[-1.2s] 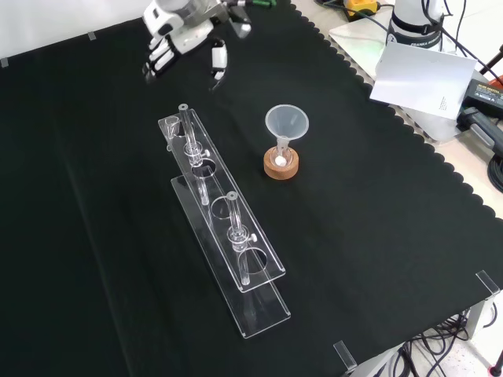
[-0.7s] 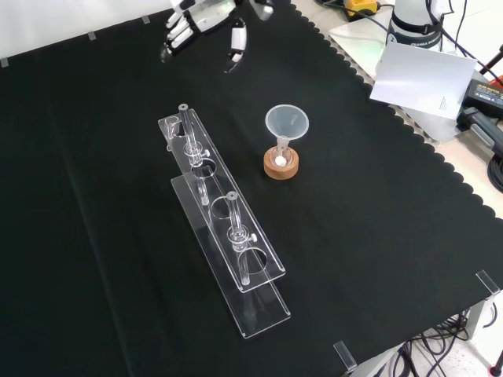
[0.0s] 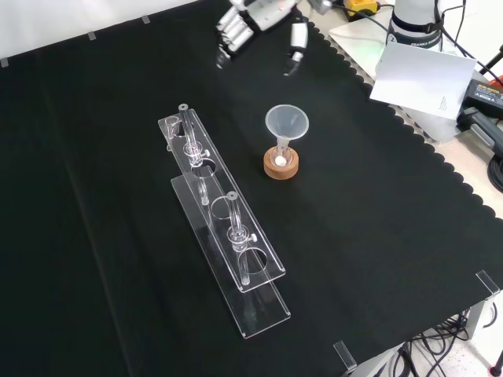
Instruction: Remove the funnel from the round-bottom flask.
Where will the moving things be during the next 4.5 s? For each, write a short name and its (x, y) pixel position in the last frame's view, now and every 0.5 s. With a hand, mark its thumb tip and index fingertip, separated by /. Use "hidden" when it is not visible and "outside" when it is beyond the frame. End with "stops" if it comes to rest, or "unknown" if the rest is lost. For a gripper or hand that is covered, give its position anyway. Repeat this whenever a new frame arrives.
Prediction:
translucent plastic funnel: (286, 127) (286, 127) (286, 127) (286, 127) (286, 127) (286, 127) (286, 127) (286, 118) (287, 106) (287, 94)
five-fingered robot hand: (287, 75)/(221, 67) (325, 91)/(255, 87) (336, 111)/(269, 113) (339, 123)/(273, 136) (332, 128)/(268, 144) (324, 131)/(262, 148) (314, 131)/(255, 145) (311, 124)/(255, 132) (309, 114)/(256, 116) (308, 105)/(257, 100)

